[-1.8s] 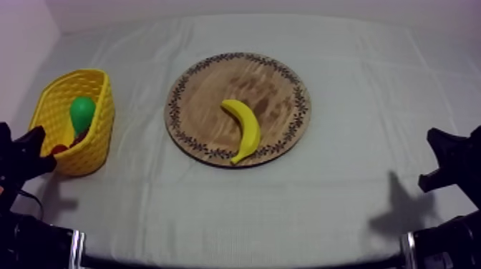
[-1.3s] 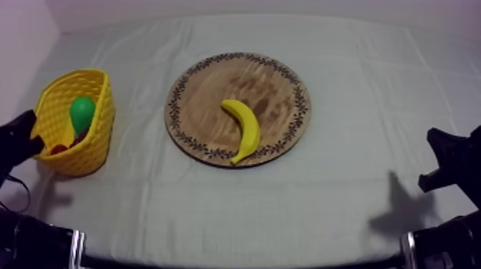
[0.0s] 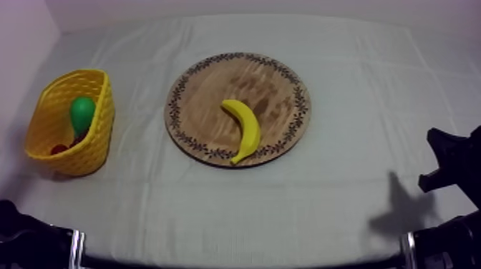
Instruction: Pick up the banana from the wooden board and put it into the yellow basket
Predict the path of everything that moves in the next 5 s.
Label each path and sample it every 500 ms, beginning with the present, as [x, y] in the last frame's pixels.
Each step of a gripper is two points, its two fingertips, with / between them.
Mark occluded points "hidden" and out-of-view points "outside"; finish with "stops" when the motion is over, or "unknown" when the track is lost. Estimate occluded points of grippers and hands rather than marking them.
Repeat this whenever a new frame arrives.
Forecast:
robot's left gripper: outside outside outside [221, 25]/[221, 25] [205, 38]/[248, 40] [194, 46]/[249, 48] [191, 69]/[247, 75] [202, 95]/[254, 100] [215, 107]/[262, 112] [219, 115]/[263, 121] [220, 118]/[261, 125]

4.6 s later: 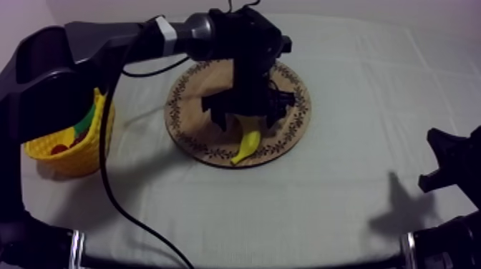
yellow banana: [247, 130] [246, 130] [246, 129] [240, 112] [198, 77] [125, 37] [77, 33] [62, 58] [54, 88] [52, 104] [54, 106]
robot's left gripper: [219, 115]/[263, 121] [221, 119]/[261, 126] [233, 117]/[252, 121] [228, 101]/[246, 104] [192, 64]/[212, 66] [121, 26]/[141, 27] [74, 23]/[91, 23] [56, 53]/[73, 54] [56, 84]/[72, 85] [53, 100]/[70, 101] [53, 100]/[69, 102]

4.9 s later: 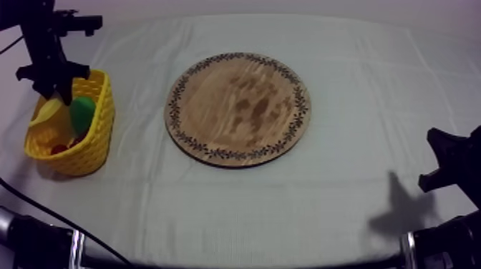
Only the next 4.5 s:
yellow banana: [52, 104] [63, 113] [71, 124] stops
green toy fruit: [82, 116] [80, 112] [92, 110] stops
robot's left gripper: [53, 101]/[69, 102] [42, 94]/[78, 96] [44, 85]/[80, 87] [54, 56]/[63, 55] [33, 19]/[38, 17] [3, 30]/[3, 30] [8, 85]/[8, 85] [31, 116]/[31, 116] [36, 122]/[37, 122] [41, 131]/[41, 131]

